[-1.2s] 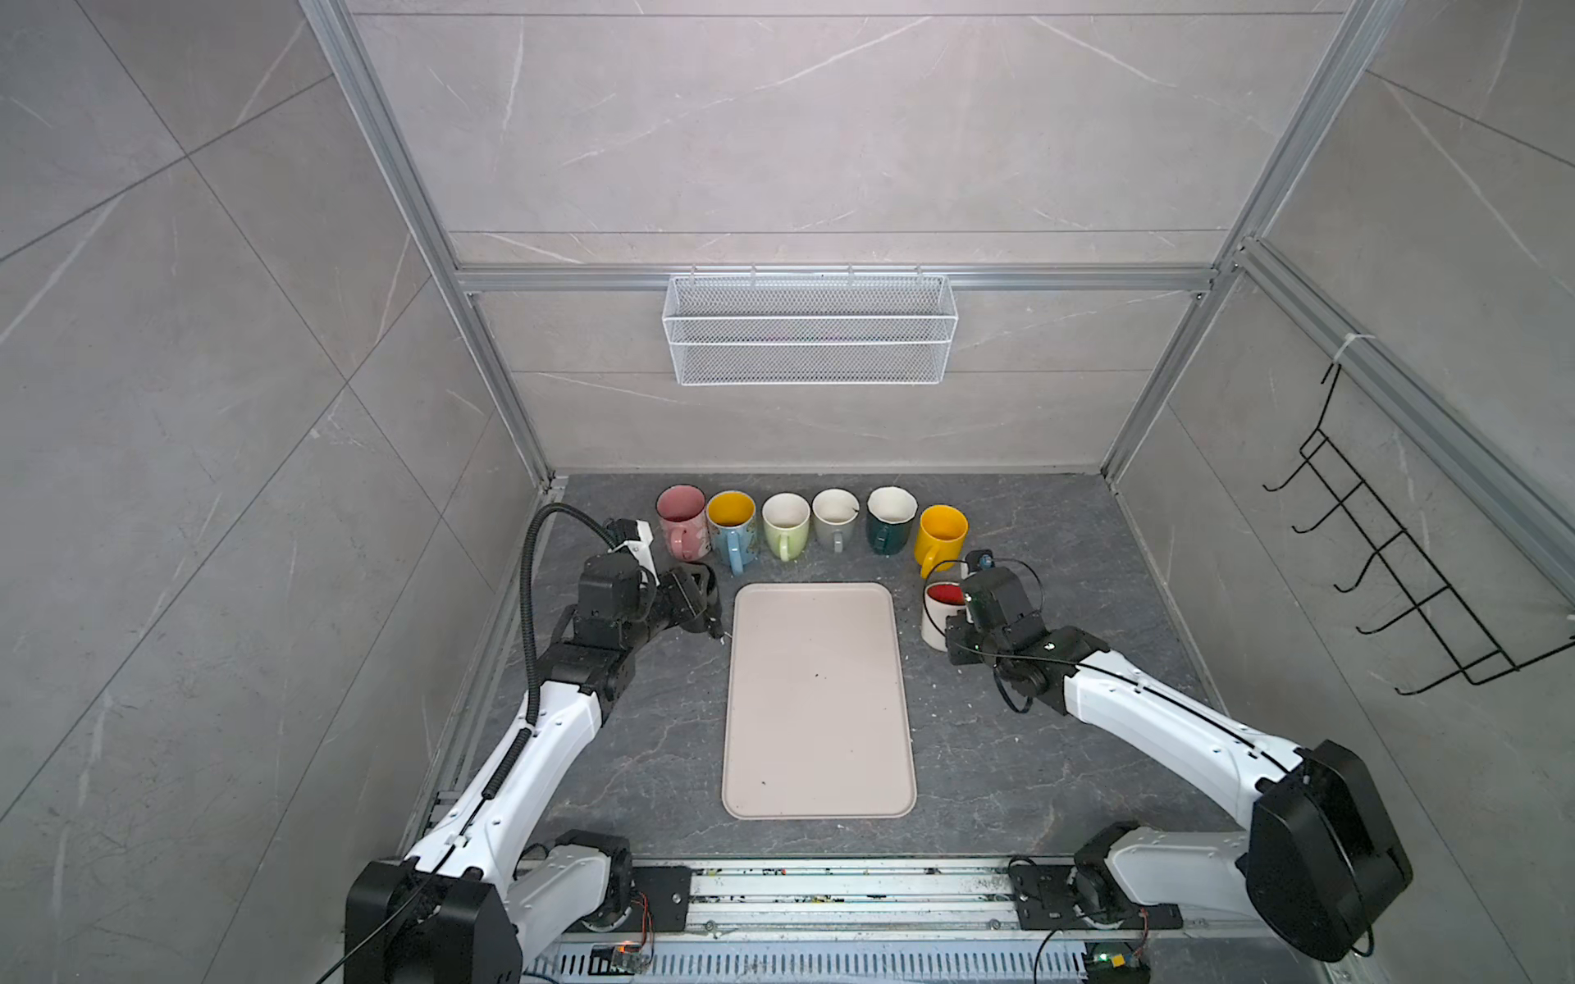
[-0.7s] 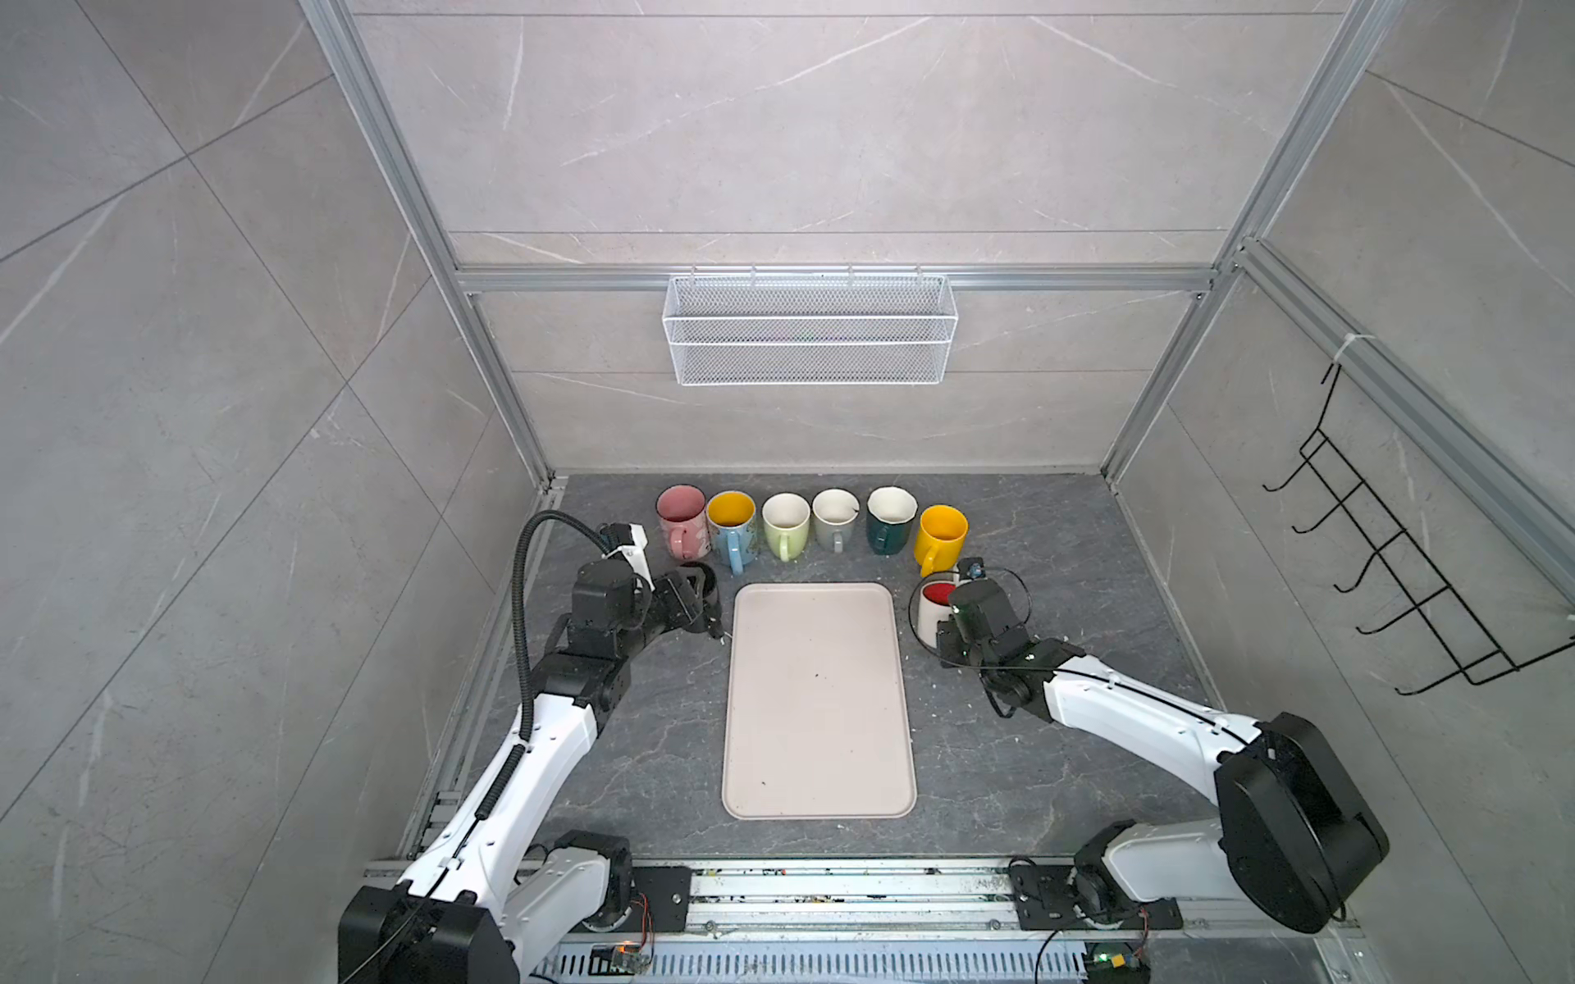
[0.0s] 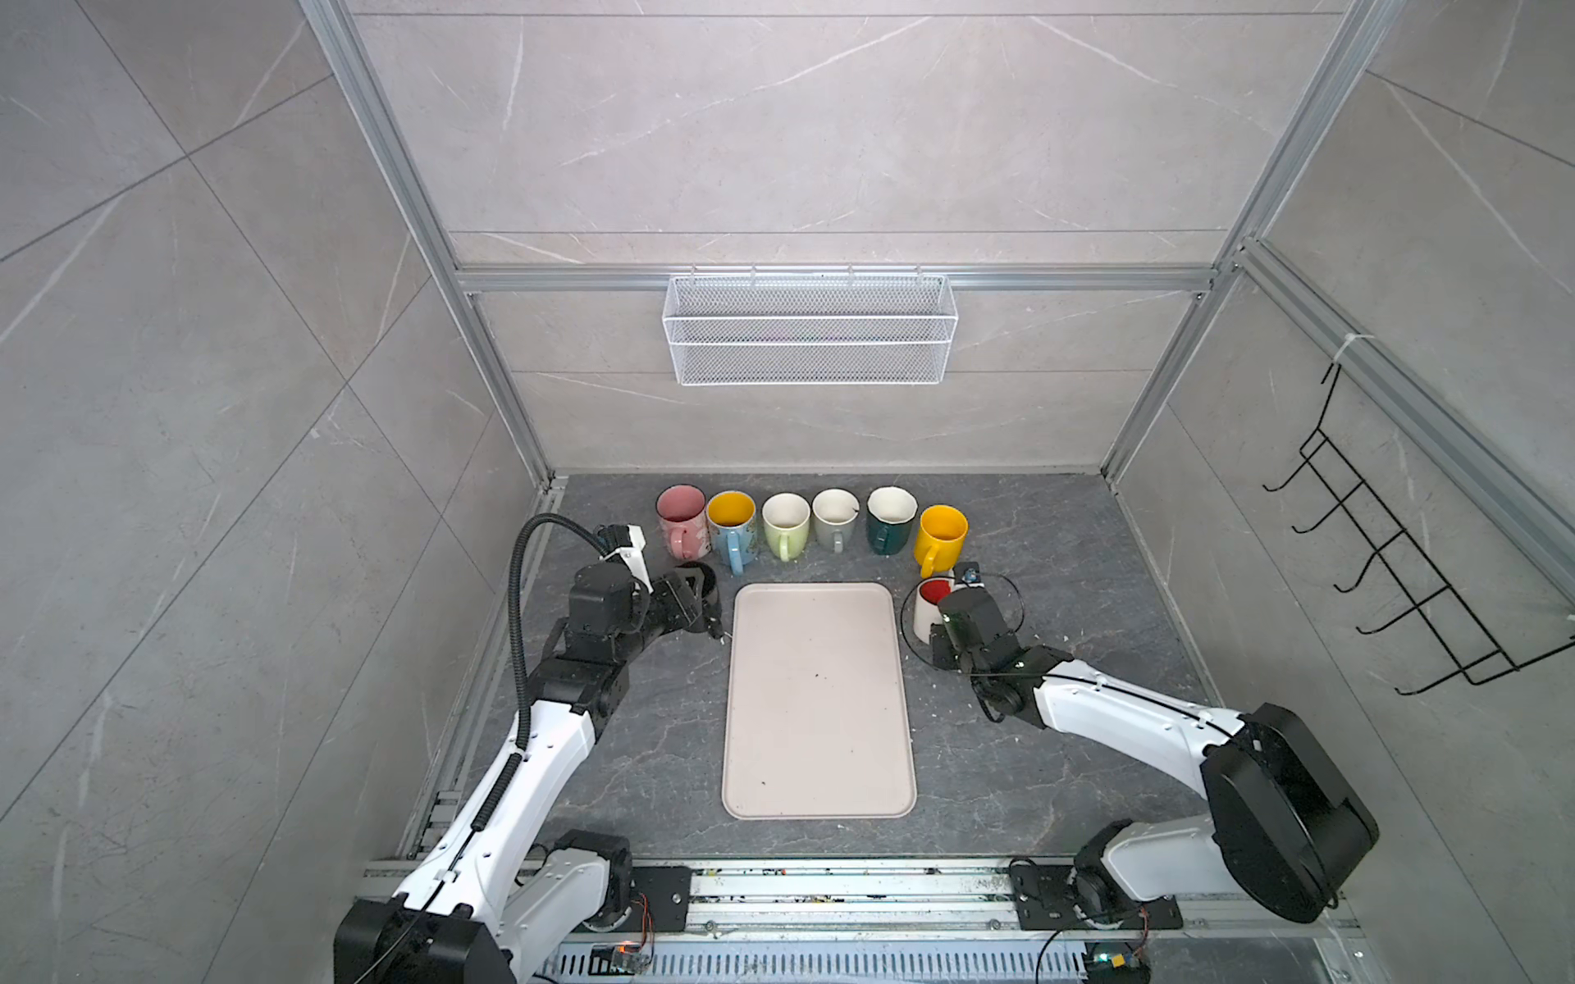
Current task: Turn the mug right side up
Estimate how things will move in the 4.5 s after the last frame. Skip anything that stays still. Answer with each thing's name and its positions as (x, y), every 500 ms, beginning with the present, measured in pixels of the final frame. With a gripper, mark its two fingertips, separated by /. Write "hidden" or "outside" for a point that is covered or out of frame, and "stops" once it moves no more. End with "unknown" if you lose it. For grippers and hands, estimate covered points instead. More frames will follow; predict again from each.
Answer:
robot's left gripper: (675, 580)/(700, 571) (673, 581)/(698, 572) (671, 582)/(696, 573) (642, 582)/(679, 570) (546, 621)/(599, 586) (550, 632)/(605, 603) (547, 628)/(606, 604) (586, 639)/(642, 627) (590, 620)/(647, 609) (589, 622)/(646, 612)
robot's right gripper: (946, 625)/(956, 624) (945, 631)/(954, 631) (939, 647)/(956, 646) (935, 632)/(984, 631) (1004, 566)/(1074, 574) (1012, 601)/(1075, 608) (1009, 596)/(1071, 605) (1000, 600)/(1063, 607) stops

